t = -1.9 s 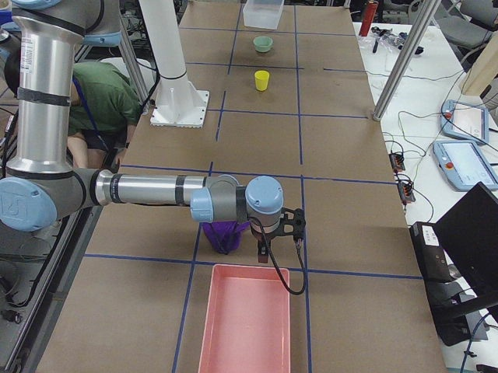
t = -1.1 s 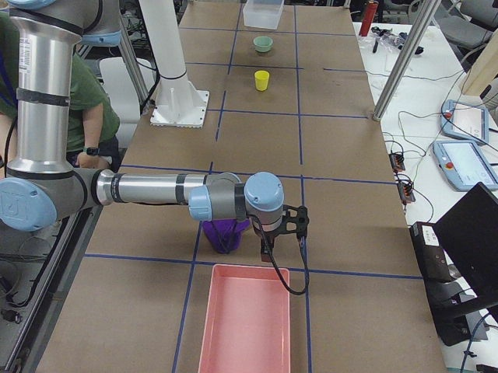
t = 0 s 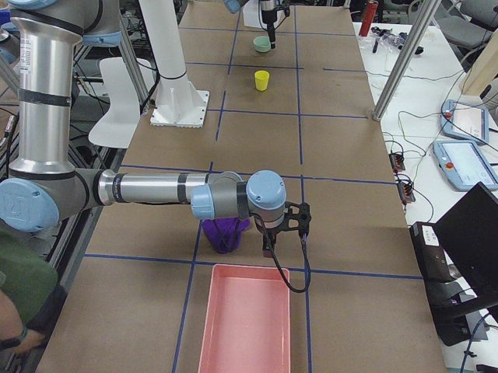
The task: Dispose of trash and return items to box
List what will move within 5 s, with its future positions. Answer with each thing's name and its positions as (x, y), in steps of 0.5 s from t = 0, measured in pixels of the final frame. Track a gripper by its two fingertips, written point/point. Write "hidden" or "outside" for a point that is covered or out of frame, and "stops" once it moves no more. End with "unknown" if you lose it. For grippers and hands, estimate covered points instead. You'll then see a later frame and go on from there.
purple cloth: (226, 228) (226, 228) (226, 228) (226, 228) (226, 228) (226, 228) (226, 228) (225, 228) (225, 228) (227, 223) (231, 213)
yellow cup: (261, 80) (261, 80) (261, 80) (262, 78) (266, 69) (283, 44) (293, 24) (295, 14) (296, 9) hidden hidden
left gripper (near arm): (268, 256)/(268, 253) (271, 254)/(271, 250) (273, 252)/(273, 248) (273, 250)/(273, 246) (270, 247)/(270, 243) (247, 236)/(247, 233) (233, 231)/(233, 226) (228, 229)/(228, 225) (225, 228)/(225, 224) (226, 221)/(226, 218) (231, 210)/(231, 207)
right gripper (far arm): (273, 48)/(273, 45) (265, 69)/(265, 66) (259, 77)/(259, 74) (259, 74)/(259, 73) (265, 65)/(265, 64) (282, 40)/(282, 38) (291, 20)/(291, 19) (295, 10)/(295, 9) (296, 5)/(296, 4) outside outside

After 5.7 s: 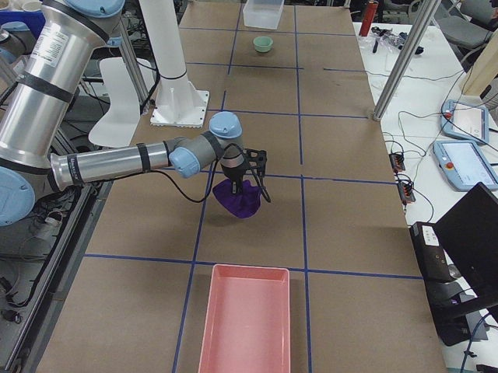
purple cloth: (237, 198) (239, 207) (241, 216) (242, 225) (241, 236) (245, 264) (253, 303) (259, 334) stops
left gripper (near arm): (237, 194)/(237, 191) (237, 202)/(237, 200) (238, 211)/(238, 209) (239, 221)/(239, 219) (238, 233)/(238, 230) (244, 259)/(243, 257) (254, 293)/(253, 291) (262, 315)/(262, 311) (267, 283)/(267, 279) (272, 252)/(272, 246) (275, 257)/(274, 252)
right gripper (far arm): outside outside outside (263, 6)/(263, 4) (266, 6)/(266, 4) (269, 10)/(269, 7) (271, 15)/(271, 12) (272, 21)/(272, 18) (268, 31)/(268, 28) (264, 41)/(264, 38) (262, 40)/(262, 37)

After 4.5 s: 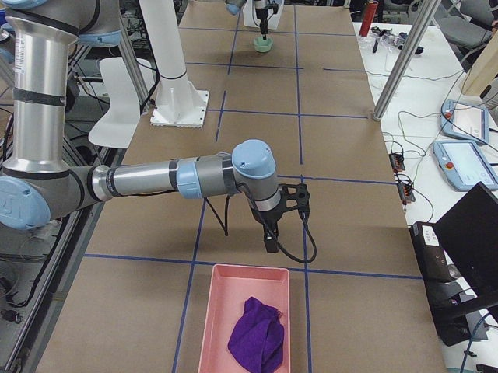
light green bowl: (263, 44) (261, 42) (259, 40) (258, 38) (276, 15) hidden hidden hidden (265, 7) stops
left gripper (near arm): (272, 252)/(272, 246) (275, 257)/(274, 252) (278, 262)/(277, 257) (280, 267)/(280, 262) (278, 263)/(278, 258) (278, 261)/(278, 256) (279, 260)/(279, 256) (278, 261)/(278, 256) (277, 261)/(277, 257) (274, 263)/(274, 258) (271, 264)/(271, 259)
right gripper (far arm): (265, 41)/(265, 38) (262, 40)/(262, 37) (260, 38)/(260, 36) (259, 36)/(259, 35) (277, 12)/(277, 11) outside outside outside outside outside outside

